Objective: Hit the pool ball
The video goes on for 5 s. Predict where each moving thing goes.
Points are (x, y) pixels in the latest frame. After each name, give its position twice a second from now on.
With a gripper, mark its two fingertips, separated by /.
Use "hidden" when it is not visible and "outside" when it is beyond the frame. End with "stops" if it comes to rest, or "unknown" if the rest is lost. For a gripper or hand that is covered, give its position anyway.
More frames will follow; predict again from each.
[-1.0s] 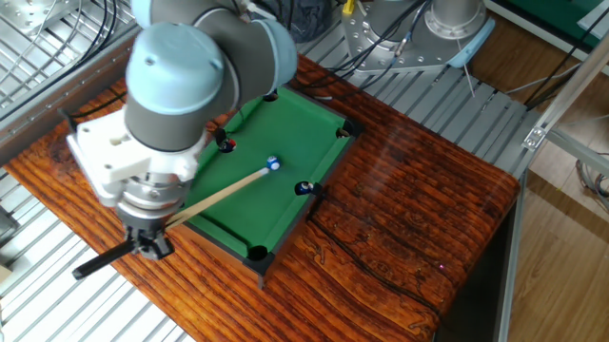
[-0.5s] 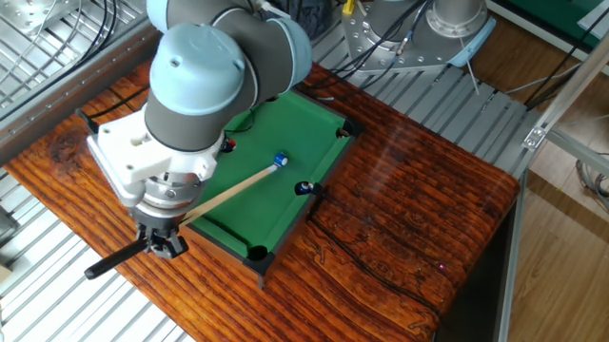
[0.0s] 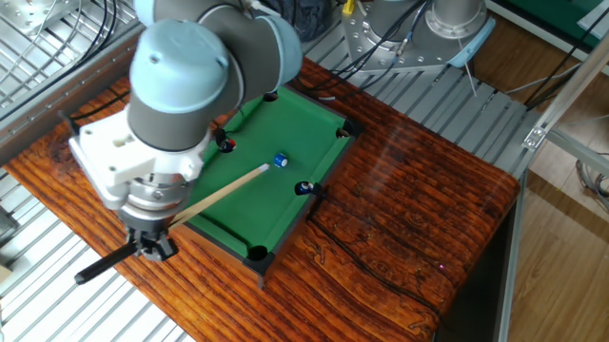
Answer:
wooden pool cue with black handle: (172, 223) (158, 229) (157, 233) (161, 237) (170, 237) (173, 237) (183, 243) (193, 249) (199, 250) stops
gripper: (139, 245)/(139, 244) (123, 251)/(122, 251) (120, 259)/(120, 258) (129, 260)/(129, 260) (137, 260)/(137, 260) (141, 263)/(141, 262) (148, 266)/(148, 266) (155, 270)/(155, 269) (158, 270)/(158, 269) stops

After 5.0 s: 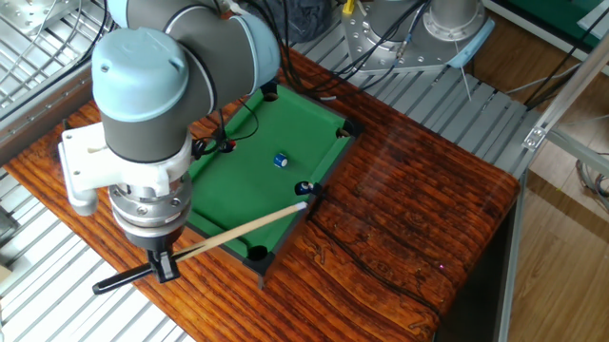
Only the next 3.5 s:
wooden pool cue with black handle: (200, 247) (205, 243) (210, 239) (210, 237) (215, 255) (244, 289) (331, 335) hidden
gripper: (159, 265)/(158, 265) (168, 264)/(168, 263) (174, 259)/(174, 258) (174, 259)/(171, 251) (176, 270)/(168, 250) (178, 274)/(168, 249) (174, 262)/(174, 261) (175, 264)/(175, 263)

